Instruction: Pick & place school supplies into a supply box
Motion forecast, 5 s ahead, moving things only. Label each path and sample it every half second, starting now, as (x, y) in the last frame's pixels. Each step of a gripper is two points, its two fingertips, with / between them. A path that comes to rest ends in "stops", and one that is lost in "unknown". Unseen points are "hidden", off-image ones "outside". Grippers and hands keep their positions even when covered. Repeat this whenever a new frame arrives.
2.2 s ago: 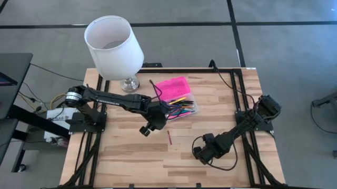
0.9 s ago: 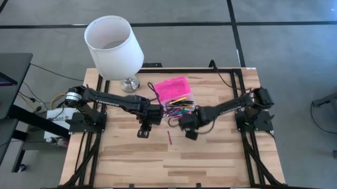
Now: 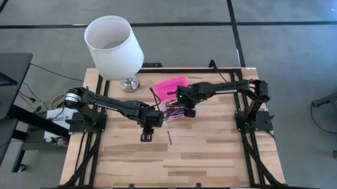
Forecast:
robot's left gripper: (154, 127)/(153, 132) (153, 127)/(153, 132) (153, 127)/(153, 132) (153, 127)/(153, 132) (159, 130)/(158, 135) (167, 134)/(164, 138) (170, 135)/(166, 138) (173, 135)/(169, 138) (172, 137)/(168, 140) (171, 137)/(168, 140) (169, 137)/(166, 140)
robot's right gripper: (187, 105)/(187, 104) (186, 106)/(187, 103) (185, 106)/(187, 101) (190, 110)/(191, 105) (195, 117)/(196, 113) (199, 129)/(201, 126) (202, 142)/(205, 140) (201, 151)/(204, 150) (201, 151)/(203, 149) (200, 152)/(203, 150) (199, 154)/(202, 152)

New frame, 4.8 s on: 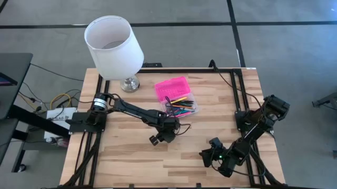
short red pen: (170, 138) (169, 136) (168, 135) (168, 135) (168, 135) (168, 134) hidden hidden hidden (174, 112) (174, 112)
robot's left gripper: (171, 138)/(167, 141) (168, 136)/(165, 140) (168, 136)/(166, 140) (167, 138)/(167, 138) (167, 137)/(167, 138) (170, 136)/(170, 137) (182, 123)/(182, 123) (178, 102)/(178, 103) (180, 104)/(181, 109) (185, 95)/(185, 100) (185, 86)/(186, 91)
robot's right gripper: (200, 154)/(202, 152) (200, 154)/(202, 152) (200, 154)/(202, 152) (200, 154)/(202, 152) (200, 155)/(202, 153) (200, 155)/(202, 153) (200, 155)/(202, 153) (200, 155)/(203, 153) (200, 154)/(203, 151) (200, 140)/(202, 136) (203, 116)/(204, 112)

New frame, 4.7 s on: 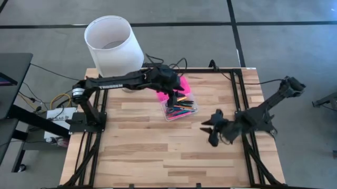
robot's left gripper: (185, 91)/(185, 96) (187, 82)/(189, 86) (190, 74)/(192, 79) (191, 87)/(191, 93) (186, 85)/(186, 91) (182, 89)/(181, 96) (157, 91)/(158, 97) (139, 94)/(140, 99) (132, 97)/(133, 102) (130, 101)/(131, 106) (129, 103)/(129, 109)
robot's right gripper: (200, 129)/(202, 125) (207, 106)/(209, 102) (217, 103)/(217, 99) (224, 104)/(224, 100) (225, 104)/(225, 100) (224, 109)/(223, 105) (224, 109)/(223, 105) (224, 109)/(223, 105) (219, 113)/(218, 109) stops

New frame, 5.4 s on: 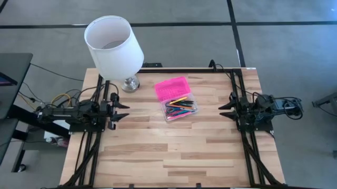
robot's left gripper: (130, 108)/(129, 114) (131, 115)/(130, 121) (131, 116)/(130, 122) (131, 118)/(130, 124) (131, 118)/(130, 124) (131, 118)/(130, 123) (127, 108)/(125, 113) (113, 106)/(109, 111) (115, 100)/(112, 105) (136, 101)/(135, 107) (148, 102)/(149, 108)
robot's right gripper: (219, 114)/(218, 109) (215, 116)/(214, 112) (212, 114)/(211, 110) (211, 113)/(210, 109) (211, 113)/(210, 109) (211, 113)/(210, 109) (216, 106)/(214, 103) (221, 101)/(218, 100) (218, 101)/(216, 98) (199, 104)/(200, 101) (183, 106)/(185, 103)

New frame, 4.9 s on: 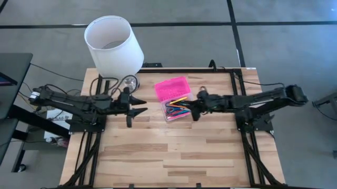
clear supply box with pink lid: (176, 98) (176, 98) (176, 98) (176, 98) (176, 100) (178, 109) (180, 117) (182, 122) (183, 125) (180, 126) (175, 129)
short red pen: (174, 112) (174, 112) hidden hidden hidden hidden hidden hidden (184, 139) (182, 140) (180, 141)
orange pencil: (181, 107) (181, 107) (181, 107) (181, 107) hidden hidden hidden hidden (187, 132) (185, 132) (182, 134)
robot's left gripper: (147, 102)/(148, 108) (152, 103)/(153, 108) (151, 102)/(153, 107) (151, 102)/(153, 107) (151, 101)/(153, 106) (151, 101)/(153, 106) (152, 105)/(153, 110) (164, 115)/(164, 120) (165, 115)/(165, 120) (160, 120)/(159, 124) (155, 132)/(154, 137)
robot's right gripper: (186, 106)/(188, 104) (180, 105)/(182, 103) (178, 109)/(181, 106) (179, 112)/(182, 110) (180, 116)/(182, 113) (182, 126)/(184, 123) (189, 141)/(189, 137) (186, 138)/(187, 133) (191, 137)/(194, 134) (196, 137)/(199, 134) (198, 134)/(201, 131)

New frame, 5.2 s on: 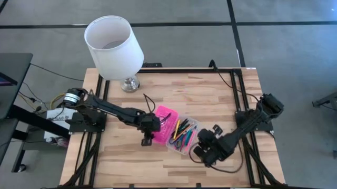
robot's left gripper: (156, 132)/(155, 137) (151, 114)/(150, 119) (149, 113)/(147, 118) (149, 115)/(148, 120) (151, 117)/(149, 122) (151, 120)/(149, 125) (151, 127)/(149, 132) (150, 134)/(149, 139) (150, 132)/(149, 137) (151, 128)/(150, 133) (155, 128)/(154, 133)
robot's right gripper: (199, 138)/(202, 135) (201, 150)/(203, 147) (198, 147)/(199, 143) (197, 143)/(199, 139) (195, 142)/(196, 138) (193, 140)/(194, 136) (193, 139)/(194, 135) (193, 139)/(193, 135) (193, 139)/(194, 135) (192, 138)/(192, 134) (191, 137)/(191, 134)

